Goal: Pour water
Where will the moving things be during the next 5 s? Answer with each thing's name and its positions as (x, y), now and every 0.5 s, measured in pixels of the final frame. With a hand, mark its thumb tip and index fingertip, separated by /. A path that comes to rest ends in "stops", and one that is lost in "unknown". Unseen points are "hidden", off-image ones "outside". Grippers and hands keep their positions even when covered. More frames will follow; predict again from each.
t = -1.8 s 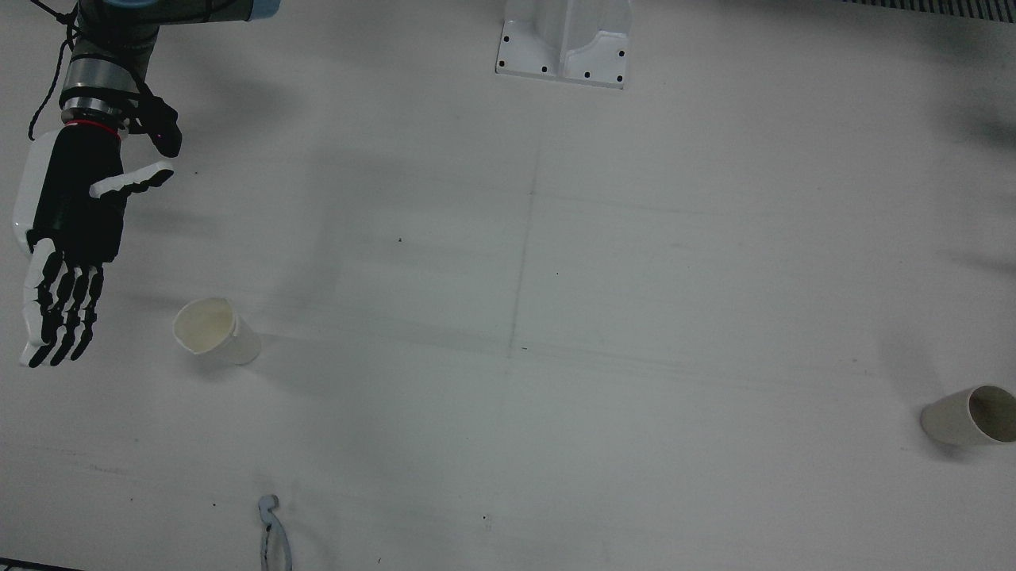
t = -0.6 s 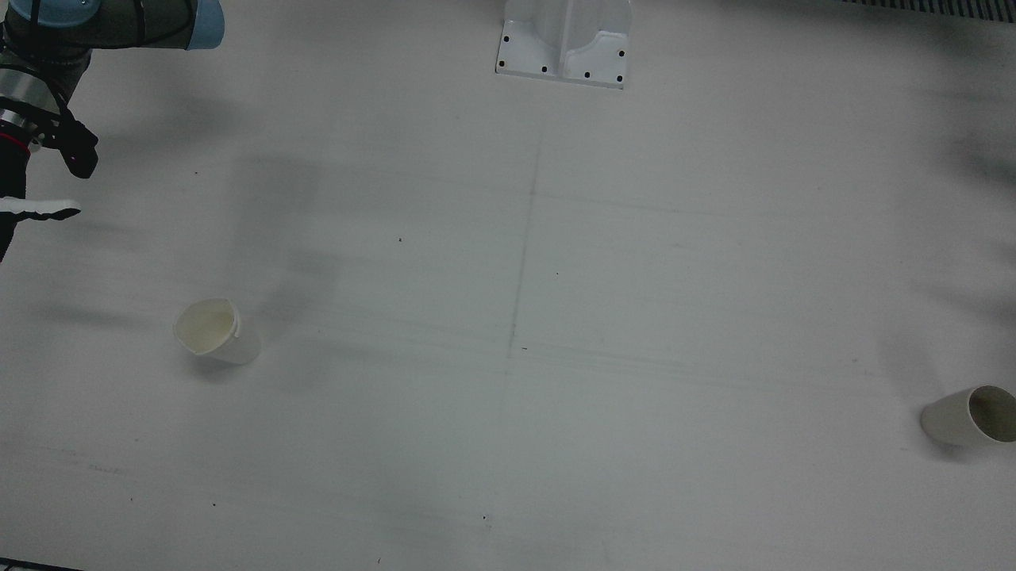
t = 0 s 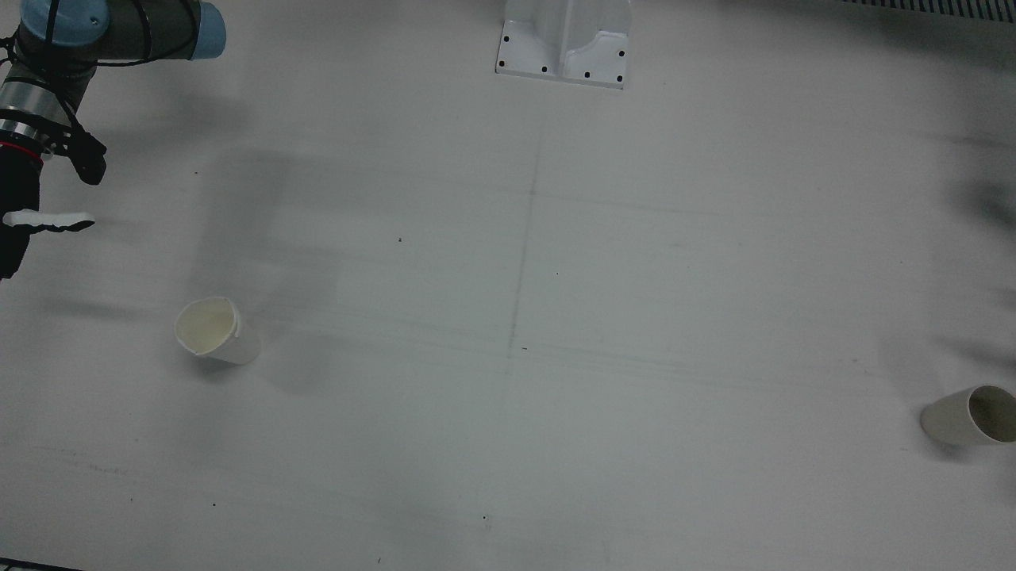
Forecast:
grey-beige paper cup: (972, 416) (972, 416) (972, 416) (972, 416) (972, 415) (975, 413) (978, 411) (982, 409) (992, 405) (998, 403) (1003, 403)
left robot hand: (94, 220)/(0, 349) (96, 222)/(0, 351) (99, 224)/(0, 353) (102, 225)/(0, 354) (105, 225)/(0, 355) (107, 226)/(0, 356) (109, 227)/(0, 358) (112, 229)/(0, 359) (124, 234)/(2, 366) (162, 249)/(39, 379) (215, 269)/(96, 395)
right robot hand: outside outside (970, 341)/(1014, 476) (965, 343)/(1014, 477) (956, 347)/(1013, 476) (950, 355)/(998, 461) (943, 364)/(983, 446) (937, 371)/(969, 431) (945, 366)/(980, 427) (951, 367)/(987, 425) (957, 371)/(992, 425)

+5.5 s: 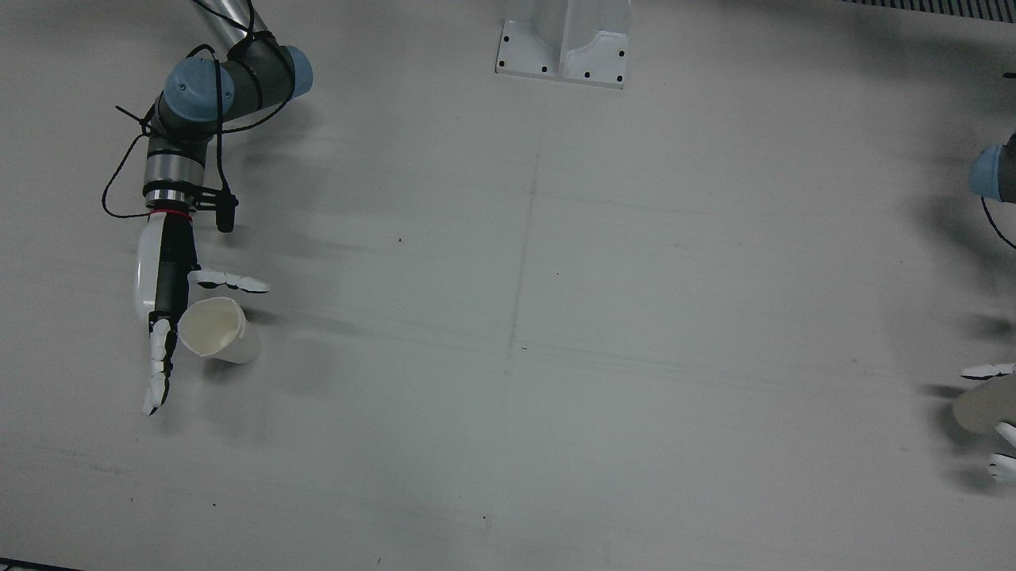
white paper cup: (219, 332) (224, 330) (230, 329) (239, 328) (244, 321) (249, 313) (230, 305) (213, 297) (241, 271) (268, 245) (293, 219)
grey-beige paper cup: (1008, 403) (1007, 403) (1006, 403) (1006, 403) (1006, 403) (1006, 403) (982, 405) (949, 404) (802, 348) (654, 291) (532, 243)
left robot hand: (268, 289)/(152, 412) (279, 286)/(166, 409) (289, 286)/(192, 401) (298, 287)/(229, 390) (296, 293)/(243, 366) (294, 300)/(254, 342) (274, 299)/(237, 335) (257, 297)/(222, 328) (286, 275)/(251, 305) (315, 254)/(279, 281) (338, 230)/(305, 258)
right robot hand: (962, 374)/(997, 425) (960, 374)/(996, 425) (959, 374)/(995, 425) (959, 374)/(994, 425) (960, 375)/(995, 425) (962, 376)/(997, 425) (934, 377)/(968, 428) (900, 374)/(930, 426) (769, 323)/(776, 363) (637, 273)/(621, 300) (529, 230)/(494, 246)

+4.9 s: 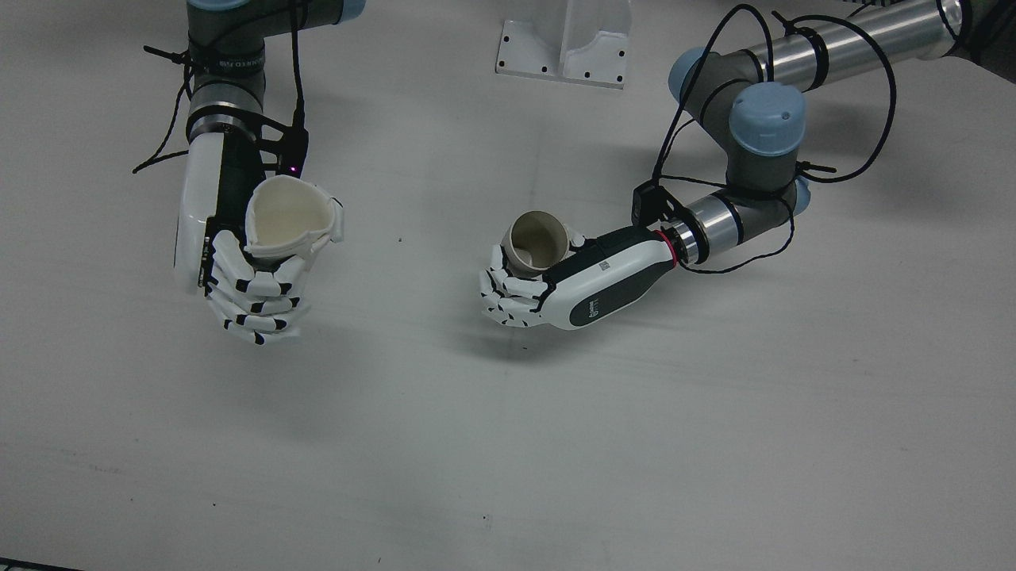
white paper cup: (290, 224) (303, 200) (316, 176) (329, 152) (291, 183) (247, 221) (203, 260) (158, 284) (117, 303) (113, 308) (109, 313)
grey-beige paper cup: (535, 246) (519, 233) (502, 220) (486, 208) (556, 251) (636, 301) (716, 351) (811, 376) (903, 392) (926, 392) (949, 392)
left robot hand: (338, 236)/(302, 262) (338, 205)/(320, 242) (337, 174)/(338, 223) (337, 143)/(357, 204) (307, 174)/(313, 234) (275, 212)/(262, 270) (242, 250)/(211, 306) (201, 279)/(170, 324) (162, 302)/(135, 335) (158, 305)/(132, 338) (154, 308)/(129, 342)
right robot hand: (532, 232)/(497, 249) (515, 221)/(481, 236) (499, 211)/(464, 222) (483, 201)/(448, 209) (545, 236)/(519, 255) (616, 277)/(601, 308) (688, 318)/(682, 361) (776, 344)/(781, 391) (861, 363)/(876, 411) (883, 365)/(901, 412) (905, 367)/(926, 412)

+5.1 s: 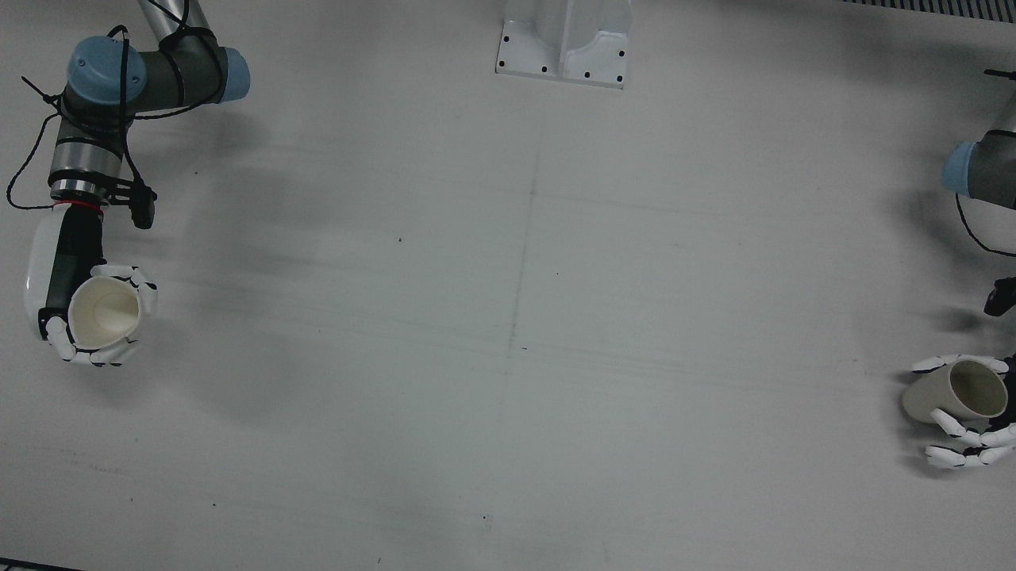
white paper cup: (108, 314) (108, 314) (108, 314) (106, 314) (105, 314) (104, 311) (103, 306) (100, 301) (80, 302) (71, 303) (121, 303)
grey-beige paper cup: (956, 392) (956, 403) (956, 412) (960, 412) stops
left robot hand: (152, 309)/(129, 343) (152, 309)/(129, 343) (152, 309)/(129, 343) (150, 309)/(127, 343) (148, 309)/(126, 343) (147, 305)/(125, 338) (146, 299)/(124, 332) (143, 294)/(123, 327) (126, 299)/(103, 330) (119, 297)/(89, 336) (170, 257)/(114, 359)
right robot hand: (911, 368)/(933, 412) (915, 368)/(931, 435) (920, 368)/(929, 455) (926, 369)/(938, 458) (932, 371)/(947, 461) (942, 362)/(965, 464) (955, 349)/(988, 469) (968, 335)/(1010, 471) (982, 315)/(1013, 452) (994, 298)/(1014, 436) (999, 296)/(1014, 432)

